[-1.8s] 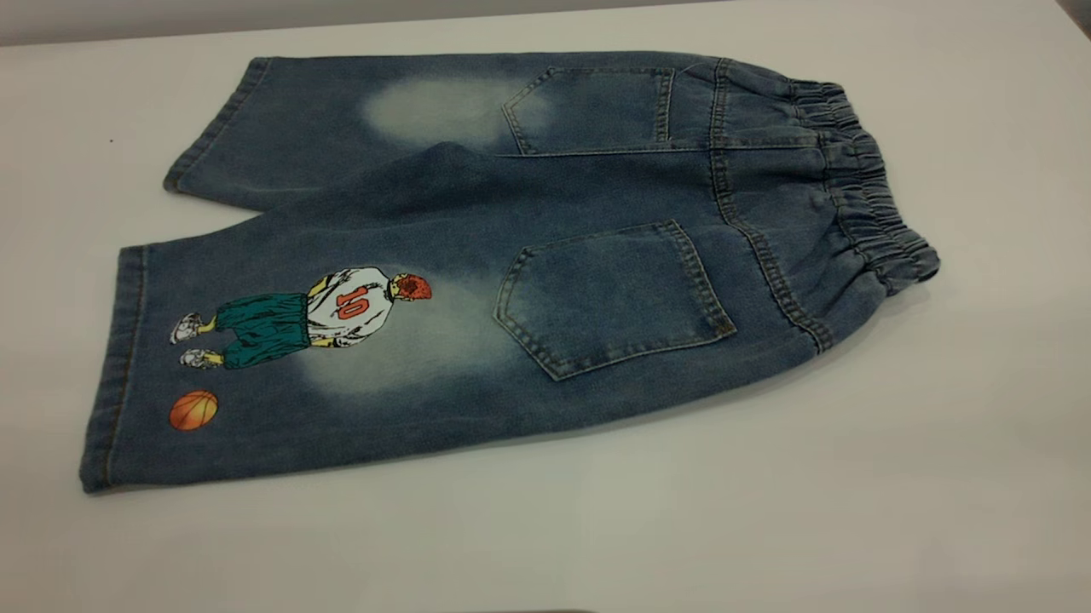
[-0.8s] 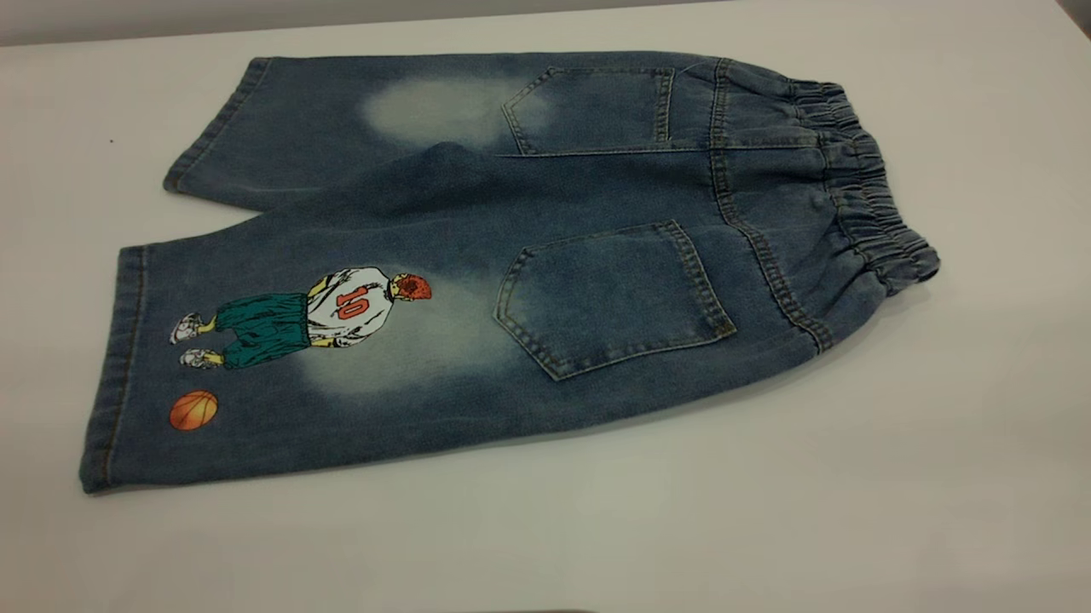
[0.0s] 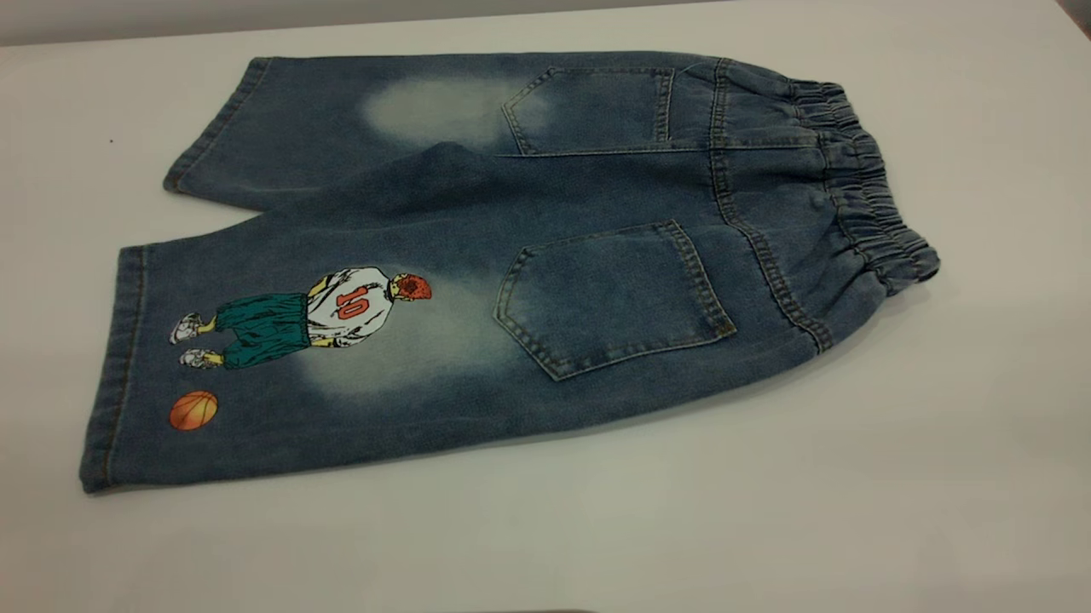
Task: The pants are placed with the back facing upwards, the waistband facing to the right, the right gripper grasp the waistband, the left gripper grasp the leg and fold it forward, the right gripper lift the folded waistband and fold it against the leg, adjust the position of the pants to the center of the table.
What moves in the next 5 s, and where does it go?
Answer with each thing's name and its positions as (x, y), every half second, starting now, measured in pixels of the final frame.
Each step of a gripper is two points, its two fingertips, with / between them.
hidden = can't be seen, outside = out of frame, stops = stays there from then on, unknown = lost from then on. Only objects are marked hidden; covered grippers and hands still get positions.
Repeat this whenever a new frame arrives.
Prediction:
right gripper: outside outside outside outside (948, 163)/(1059, 230) (892, 211)/(989, 273) (853, 239)/(940, 296) (852, 244)/(921, 290) (857, 249)/(902, 281) (862, 255)/(884, 272) (863, 258)/(881, 274)

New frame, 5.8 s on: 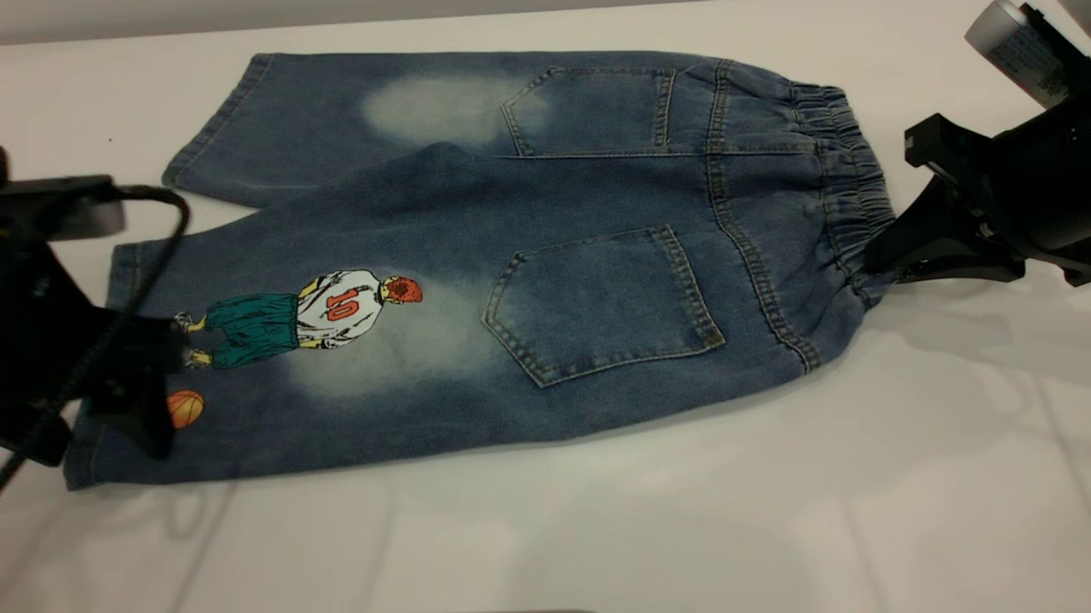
blue denim pants: (481, 252) (481, 251) (490, 248) (531, 226) (524, 165) (540, 114) (547, 104) (555, 94) (563, 86) (579, 88) (583, 89)
left gripper: (56, 463)/(164, 458) (92, 471)/(159, 469) (121, 445)/(136, 446) (113, 307)/(129, 308) (154, 102)/(169, 102) (244, 16)/(259, 15) (251, 25)/(268, 22) (258, 35)/(277, 28) (255, 38)/(282, 31) (200, 8)/(268, 13) (221, 26)/(311, 46)
right gripper: (864, 264)/(881, 279) (864, 266)/(881, 281) (870, 256)/(887, 272) (899, 175)/(916, 192) (895, 99)/(910, 114) (902, 16)/(917, 28) (897, 10)/(917, 24) (891, 5)/(917, 20) (892, 0)/(924, 16) (928, 0)/(965, 6) (909, 3)/(948, 23)

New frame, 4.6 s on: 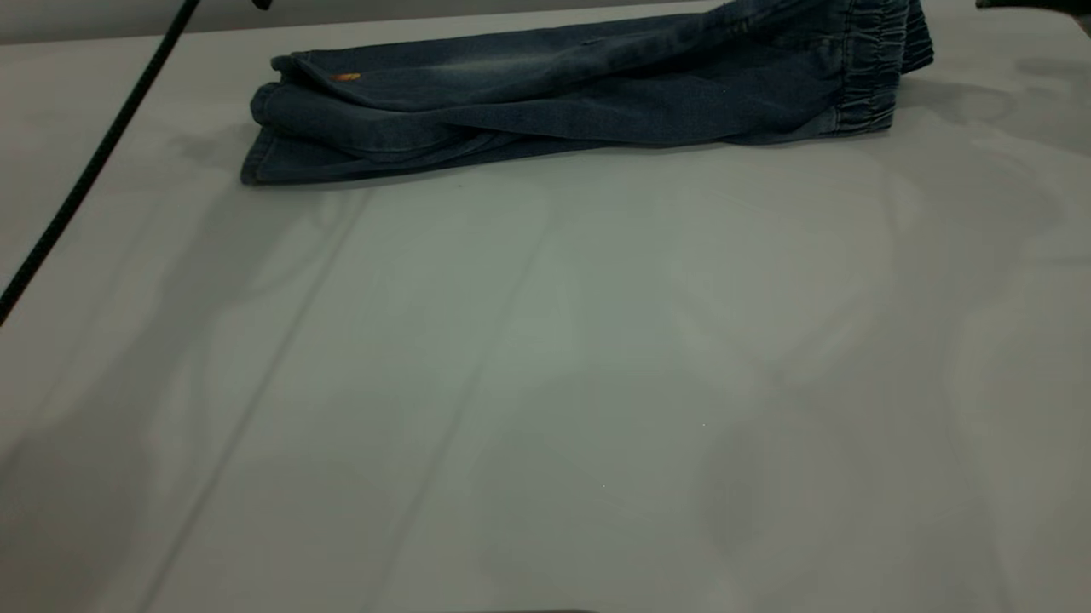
blue denim pants: (583, 89) (583, 89) (583, 89) (580, 87) (574, 85) (568, 82) (564, 80) (564, 80) (555, 80) (530, 81) (506, 82)
left gripper: (184, 0)/(264, 9) (266, 43)/(353, 62) (383, 91)/(462, 104) (418, 98)/(491, 110) (426, 85)/(500, 97) (433, 72)/(508, 84) (438, 65)/(513, 77) (438, 66)/(513, 78) (440, 73)/(514, 85) (446, 91)/(517, 103) (452, 109)/(520, 121)
right gripper: (938, 0)/(977, 3) (890, 7)/(930, 38) (817, 10)/(856, 51) (774, 1)/(802, 23) (772, 2)/(793, 26) (769, 4)/(784, 29) (789, 9)/(812, 42) (842, 19)/(893, 70) (851, 43)/(912, 92) outside outside

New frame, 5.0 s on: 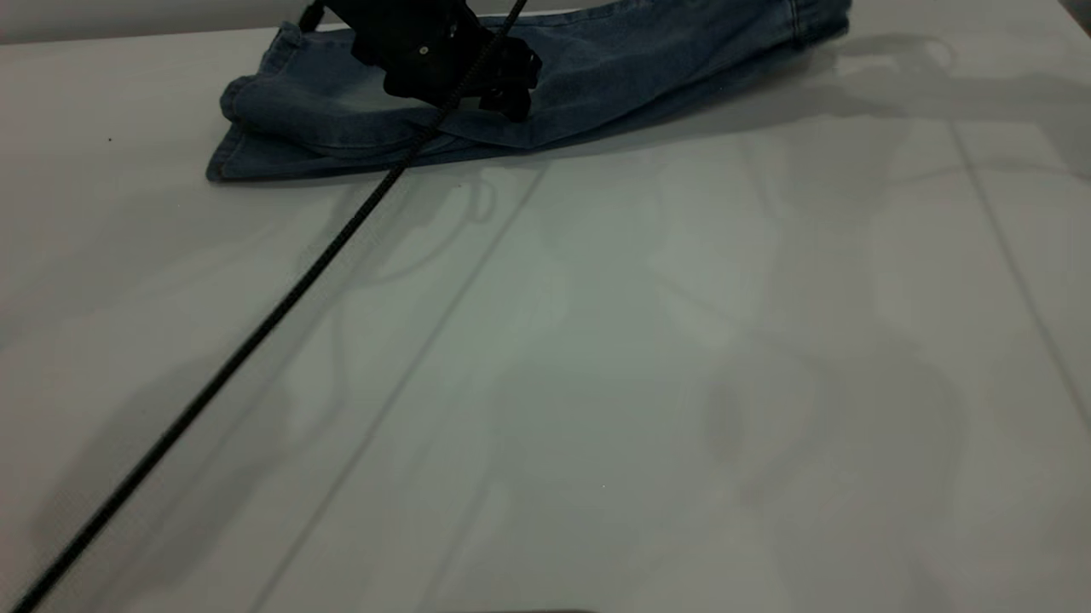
blue denim pants: (506, 82) (491, 88) (480, 92) (457, 94) (439, 94) (419, 97) (408, 99) (407, 100) (404, 100) (399, 100) (393, 103)
left gripper: (452, 109)/(520, 121) outside (283, 82)/(353, 95) (283, 96)/(354, 108) (283, 111)/(355, 121) outside outside outside outside outside outside

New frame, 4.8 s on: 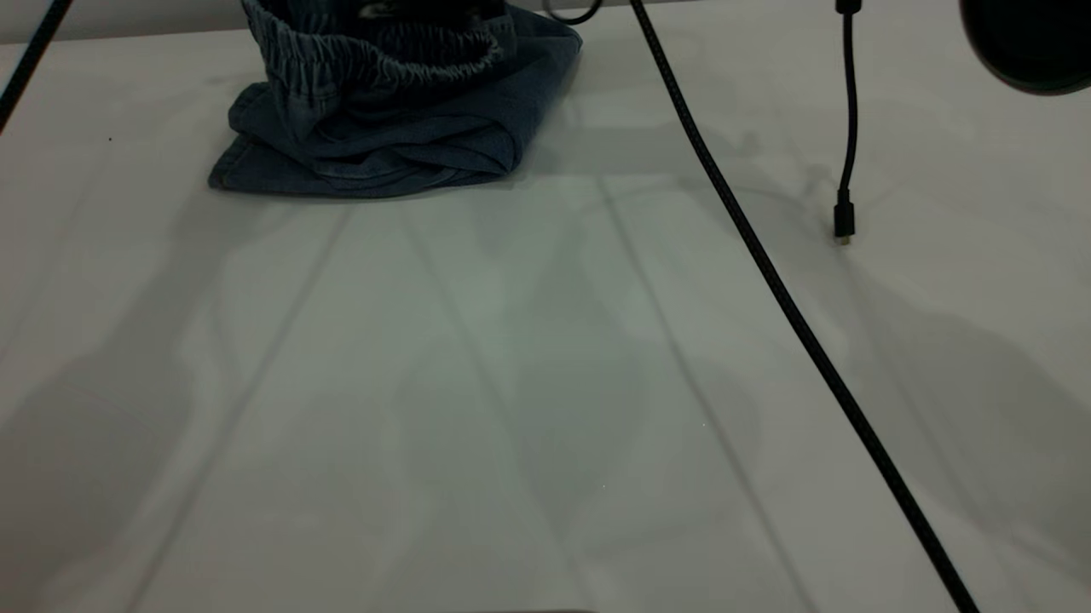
blue denim pants: (394, 100) (391, 105) (390, 106) (390, 106) (389, 106) (381, 107) (378, 107) (379, 108) (408, 115) (488, 135) (523, 143)
left gripper: outside outside outside outside (469, 97)/(540, 101) (329, 41)/(400, 30) outside (390, 91)/(403, 91) (417, 138)/(435, 136) (506, 159)/(525, 156) outside

